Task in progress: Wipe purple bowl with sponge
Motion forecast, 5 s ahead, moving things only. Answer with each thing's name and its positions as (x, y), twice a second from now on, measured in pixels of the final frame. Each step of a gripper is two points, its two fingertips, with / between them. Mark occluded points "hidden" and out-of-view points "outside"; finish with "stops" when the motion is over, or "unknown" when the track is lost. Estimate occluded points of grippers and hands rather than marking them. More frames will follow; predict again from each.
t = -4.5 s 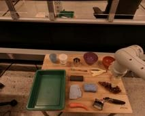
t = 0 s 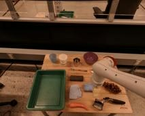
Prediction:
blue sponge: (90, 88) (90, 88) (90, 88) (90, 88) (90, 88) (90, 88) (91, 88) (91, 89) (91, 89) (90, 83) (89, 77)
robot's right gripper: (95, 96)/(90, 80) (93, 96)/(89, 81) (92, 96)/(88, 81) (93, 92)/(88, 77) (94, 93)/(89, 79) (91, 94)/(86, 80) (91, 94)/(87, 81) (91, 91)/(89, 85) (90, 88)/(90, 87) (89, 85)/(88, 84) (87, 79)/(87, 78)

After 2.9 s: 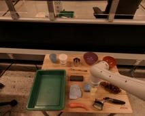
blue sponge: (90, 88) (91, 89) (92, 90) (90, 84) (89, 78) (88, 73) (89, 71) (91, 70) (93, 69) (95, 68) (97, 67)
robot's right gripper: (91, 94)/(87, 80) (91, 91)/(89, 84) (90, 88)/(90, 87) (89, 86)/(89, 85) (87, 81)/(87, 80) (86, 72)/(86, 71) (86, 65)/(85, 64) (85, 66)/(85, 65) (85, 65)/(85, 64) (86, 64)/(85, 63) (88, 65)/(88, 64)

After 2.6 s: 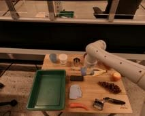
blue sponge: (87, 71) (89, 70) (91, 69) (93, 68) (95, 68) (97, 67) (99, 66) (101, 65) (103, 64) (105, 63) (107, 62)
robot's right gripper: (85, 69)/(85, 68) (86, 65)/(86, 64) (85, 65)/(85, 65) (85, 66)/(85, 65) (86, 64)/(86, 63) (88, 65)/(88, 64) (92, 63)/(92, 63) (93, 62)/(93, 61) (98, 61)/(97, 60) (102, 60)/(102, 59) (107, 60)/(107, 59)

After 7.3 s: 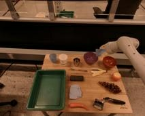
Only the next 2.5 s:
blue sponge: (101, 52) (95, 55) (92, 56) (91, 56) (91, 55) (90, 53)
robot's right gripper: (101, 50)/(101, 49) (94, 53)/(94, 53) (91, 53)/(91, 52) (90, 54)/(90, 53) (90, 52)/(90, 52) (89, 50)/(89, 49)

